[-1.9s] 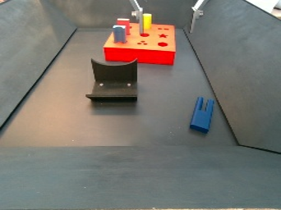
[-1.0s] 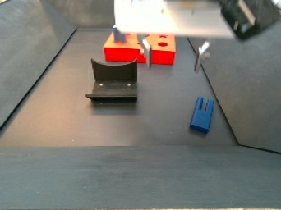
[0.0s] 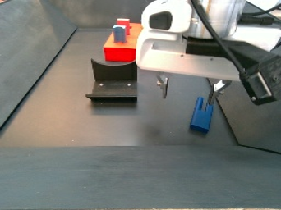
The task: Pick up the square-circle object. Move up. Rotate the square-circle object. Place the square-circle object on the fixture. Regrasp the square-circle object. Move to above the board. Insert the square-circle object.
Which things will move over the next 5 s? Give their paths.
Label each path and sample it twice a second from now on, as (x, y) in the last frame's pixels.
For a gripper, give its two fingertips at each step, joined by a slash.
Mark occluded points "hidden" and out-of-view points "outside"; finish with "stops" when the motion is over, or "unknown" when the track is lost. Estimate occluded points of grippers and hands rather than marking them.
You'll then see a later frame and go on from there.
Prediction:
blue two-pronged square-circle peg: (202, 116) (202, 116) (202, 116) (202, 116) (202, 116) (202, 116) (203, 117) (202, 117) (204, 111) (199, 102) (195, 93)
gripper: (167, 96)/(206, 102) (189, 111)/(229, 117) (186, 112)/(225, 119) (178, 116)/(215, 123) (175, 118)/(211, 128) (182, 117)/(218, 128) (194, 120)/(210, 125) (192, 120)/(209, 124) (193, 114)/(210, 119) (195, 107)/(212, 112) (189, 100)/(207, 105)

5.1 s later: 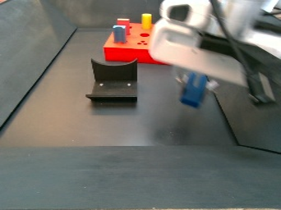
blue two-pronged square-circle peg: (194, 91) (180, 71) (181, 64) (185, 66) (188, 67) (190, 69) (190, 71) (189, 73) (188, 74) (186, 74) (183, 74)
gripper: (182, 92)/(198, 98) (170, 72)/(185, 77) (171, 65)/(186, 71) (173, 65)/(185, 73) (175, 65)/(183, 74) (177, 65)/(180, 74) (180, 65)/(178, 73) (183, 66)/(175, 72) (185, 67)/(173, 71) (186, 69)/(171, 69) (187, 70)/(171, 69)

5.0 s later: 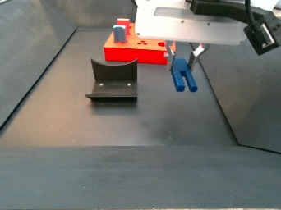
blue two-pronged square-circle peg: (183, 74) (182, 85) (180, 93) (179, 98) (173, 105) stops
gripper: (187, 70)/(171, 69) (185, 81)/(170, 80) (183, 88)/(169, 88) (182, 93)/(168, 93) (187, 95)/(161, 95) (192, 86)/(159, 85) (195, 72)/(160, 70) (195, 67)/(163, 70) (190, 65)/(166, 75) (185, 62)/(172, 78) (179, 61)/(178, 80)

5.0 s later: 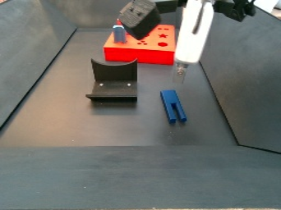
gripper: (179, 61)/(178, 80) (174, 60)/(185, 81) (168, 61)/(191, 80) (164, 63)/(195, 78) (161, 65)/(197, 75) (161, 68)/(197, 72) (161, 75)/(196, 78) (160, 86)/(193, 89) (159, 92)/(191, 94) (159, 96)/(191, 98) (159, 98)/(190, 99)

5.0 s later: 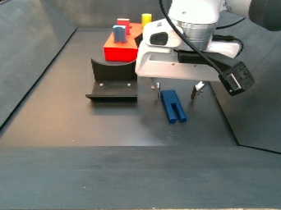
blue two-pronged square-circle peg: (173, 105) (173, 105) (173, 105) (173, 105) (173, 105) (174, 104) (176, 102) (179, 89) (181, 76) (184, 63) (188, 45)
gripper: (159, 98)/(190, 99) (159, 99)/(190, 101) (158, 99)/(189, 101) (158, 99)/(189, 101) (158, 99)/(189, 101) (158, 99)/(189, 101) (167, 96)/(181, 97) (169, 84)/(184, 85) (169, 72)/(185, 74) (172, 57)/(189, 59) (175, 40)/(193, 42)

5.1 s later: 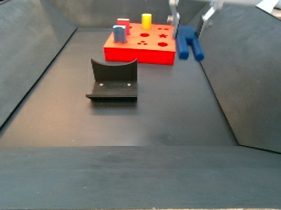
blue two-pronged square-circle peg: (189, 42) (177, 42) (153, 46) (137, 41) (122, 34) (111, 26) (112, 26) (113, 41) (115, 65) (114, 74) (114, 74)
gripper: (176, 36)/(194, 38) (163, 39)/(181, 40) (145, 42)/(161, 44) (131, 43)/(147, 45) (112, 24)/(129, 25) (104, 20)/(121, 22) (104, 18)/(121, 19) (106, 32)/(122, 32) (106, 56)/(121, 56) (106, 69)/(120, 68) (96, 62)/(127, 62)

